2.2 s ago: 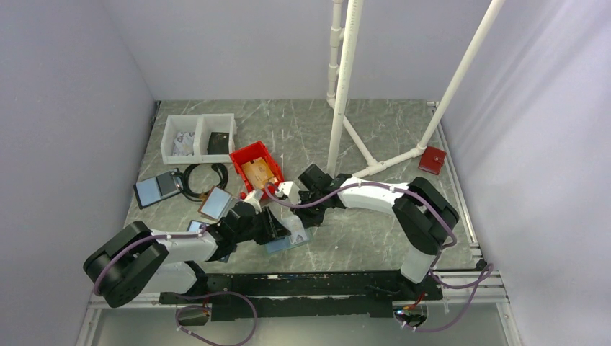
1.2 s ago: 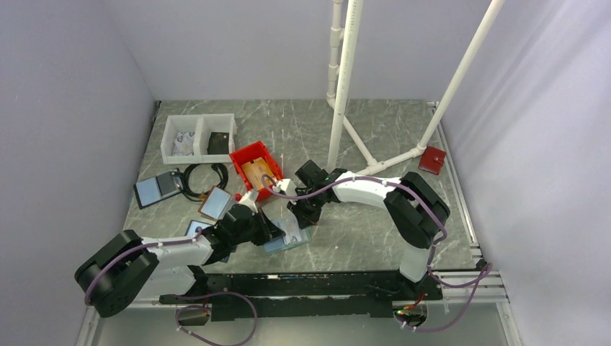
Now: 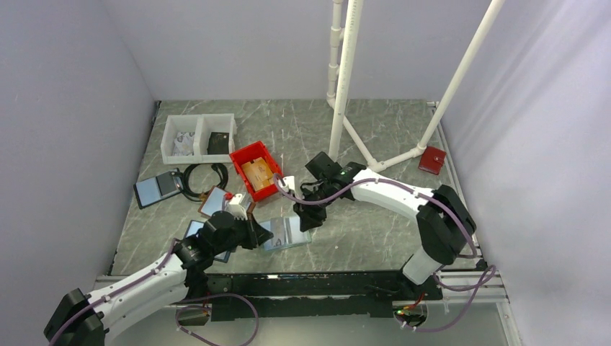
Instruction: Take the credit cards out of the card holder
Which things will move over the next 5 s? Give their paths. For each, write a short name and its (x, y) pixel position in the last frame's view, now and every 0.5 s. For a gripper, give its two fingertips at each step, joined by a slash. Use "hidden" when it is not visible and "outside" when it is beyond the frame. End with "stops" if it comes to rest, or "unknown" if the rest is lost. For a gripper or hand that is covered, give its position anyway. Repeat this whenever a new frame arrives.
silver credit card: (277, 233) (287, 230) (296, 230) (298, 230) (299, 230) (299, 230) (290, 216) (257, 185) (216, 155) (191, 140) (185, 142)
left gripper: (273, 234)/(272, 236) (283, 231)/(282, 233) (290, 234)/(289, 236) (294, 234)/(293, 236) (295, 234)/(293, 238) (297, 236)/(294, 242) (290, 227)/(289, 229) (259, 196)/(258, 198) (221, 165)/(220, 167) (194, 148)/(193, 150) (182, 146)/(181, 149)
right gripper: (302, 231)/(307, 229) (308, 227)/(314, 225) (310, 226)/(316, 224) (309, 228)/(313, 227) (307, 230)/(309, 229) (306, 229)/(309, 229) (312, 222)/(317, 220) (317, 222)/(323, 219) (317, 228)/(323, 225) (316, 232)/(321, 229) (315, 234)/(321, 231)

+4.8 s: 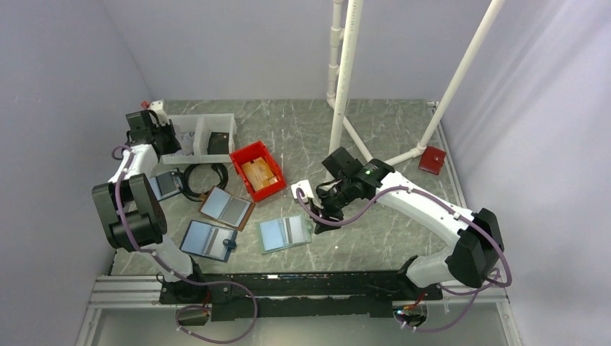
left gripper: (181, 147)/(180, 149) (184, 144)/(181, 149) (192, 149)/(184, 159) (200, 155)/(187, 169) (224, 171)/(214, 186) (252, 190)/(256, 205) (272, 206)/(282, 221) (280, 218)/(290, 232) (285, 225)/(290, 233) (285, 230)/(288, 236) (284, 231)/(287, 237)
right gripper: (315, 233)/(321, 230) (315, 235)/(321, 232) (317, 234)/(322, 231) (318, 233)/(324, 231) (320, 233)/(326, 230) (321, 233)/(326, 230) (320, 233)/(326, 230) (311, 227)/(317, 224) (307, 227)/(312, 225) (304, 228)/(308, 227) (301, 228)/(305, 227)

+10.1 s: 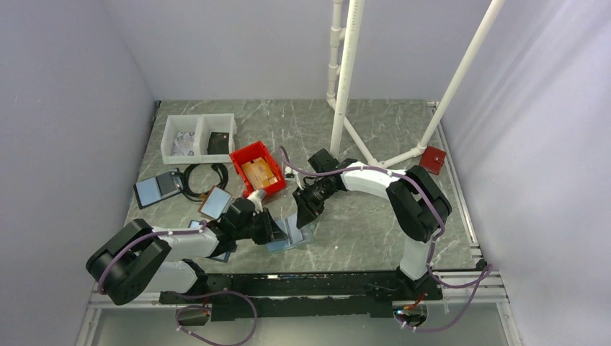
silver credit card: (298, 230) (298, 230) (299, 231) (299, 232) (298, 233) (298, 233) (298, 233) (296, 234) (291, 235) (285, 235) (284, 229)
left gripper: (286, 233)/(287, 238) (287, 233)/(286, 239) (286, 231)/(279, 240) (285, 227)/(273, 238) (284, 223)/(270, 235) (284, 223)/(270, 235) (284, 224)/(271, 236) (283, 224)/(270, 235) (279, 228)/(270, 235) (275, 230)/(273, 233) (279, 224)/(278, 227)
right gripper: (297, 228)/(302, 227) (294, 231)/(299, 229) (291, 233)/(296, 231) (288, 236)/(293, 234) (286, 241)/(291, 238) (286, 241)/(291, 238) (286, 243)/(291, 240) (285, 245)/(290, 242) (286, 245)/(291, 242) (289, 239)/(293, 236) (292, 229)/(295, 228)

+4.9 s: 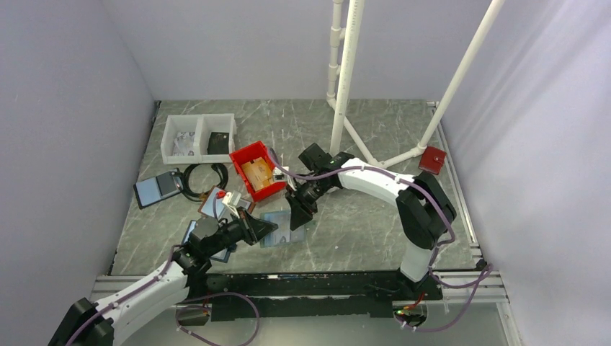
light green card holder: (283, 228) (286, 225) (287, 223) (288, 223) (288, 224) (288, 225) (285, 226) (281, 227) (269, 239) (267, 243) (275, 239)

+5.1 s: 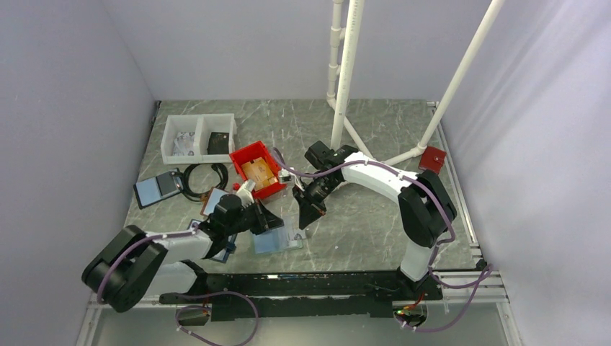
silver credit card: (295, 229) (296, 228) (296, 228) (296, 228) (296, 230) (296, 231) (295, 232) (283, 227) (252, 195) (219, 161) (194, 150)
left gripper: (284, 222)/(283, 225) (277, 223)/(276, 226) (267, 233)/(264, 238) (278, 228)/(271, 233) (289, 226)/(284, 232) (291, 225)/(288, 228) (290, 225)/(288, 227) (276, 220)/(275, 222) (251, 191)/(250, 193) (218, 159)/(217, 161) (194, 150)/(193, 152)
right gripper: (300, 229)/(303, 228) (300, 228)/(303, 228) (300, 228)/(303, 227) (300, 228)/(303, 227) (300, 230)/(302, 229) (299, 230)/(302, 230) (301, 232)/(307, 230) (306, 237)/(328, 225) (311, 239)/(333, 228) (311, 243)/(334, 233) (311, 244)/(334, 234)

